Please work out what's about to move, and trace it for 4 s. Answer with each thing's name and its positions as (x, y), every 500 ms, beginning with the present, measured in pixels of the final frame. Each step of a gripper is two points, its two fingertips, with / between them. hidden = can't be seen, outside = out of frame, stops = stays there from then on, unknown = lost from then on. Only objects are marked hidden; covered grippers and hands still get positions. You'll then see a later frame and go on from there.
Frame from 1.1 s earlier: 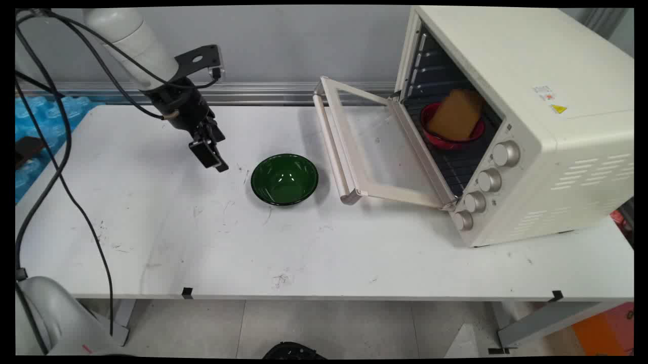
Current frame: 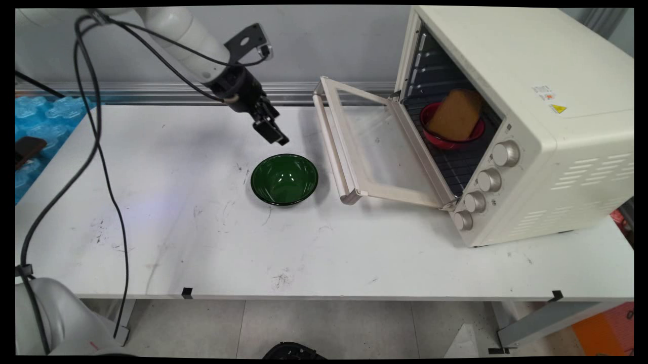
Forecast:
oven door with glass window: (376, 143) (376, 143) (376, 143) (377, 141) (379, 139) (383, 135) (389, 129) (396, 123) (403, 118)
black robot gripper: (282, 143)/(286, 140) (299, 143)/(302, 139) (314, 145)/(316, 141) (323, 144)/(325, 140) (329, 139)/(330, 135) (337, 131)/(338, 127) (346, 119)/(347, 115) (356, 108)/(357, 103) (364, 95)/(364, 91)

